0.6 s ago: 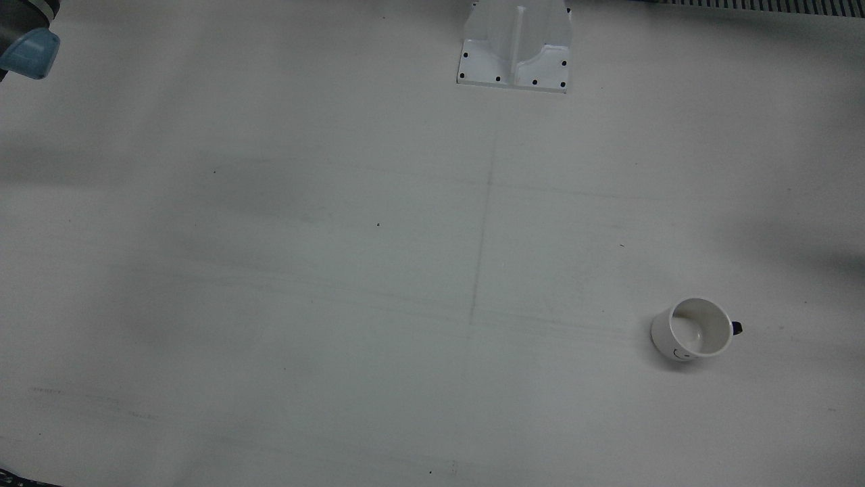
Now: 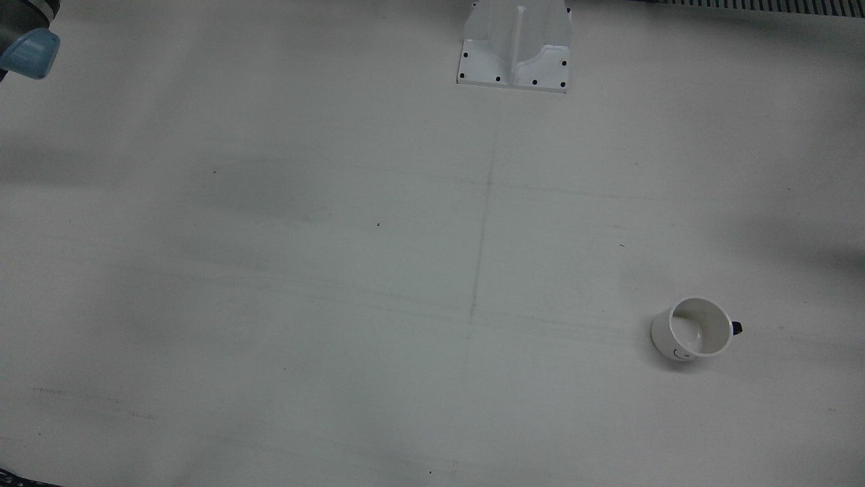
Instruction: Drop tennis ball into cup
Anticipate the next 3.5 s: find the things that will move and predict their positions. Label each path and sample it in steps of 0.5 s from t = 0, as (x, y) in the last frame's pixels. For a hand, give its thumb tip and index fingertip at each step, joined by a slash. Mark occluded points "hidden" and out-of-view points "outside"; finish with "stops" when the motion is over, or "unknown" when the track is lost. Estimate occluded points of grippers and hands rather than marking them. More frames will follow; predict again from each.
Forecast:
yellow tennis ball: hidden hidden hidden (842, 306) (825, 302) (808, 299) (779, 302) (713, 327)
five-fingered robot hand: outside outside outside (778, 284)/(800, 314) (764, 279)/(782, 324) (750, 274)/(764, 333) (740, 271)/(753, 341) (743, 275)/(766, 343)

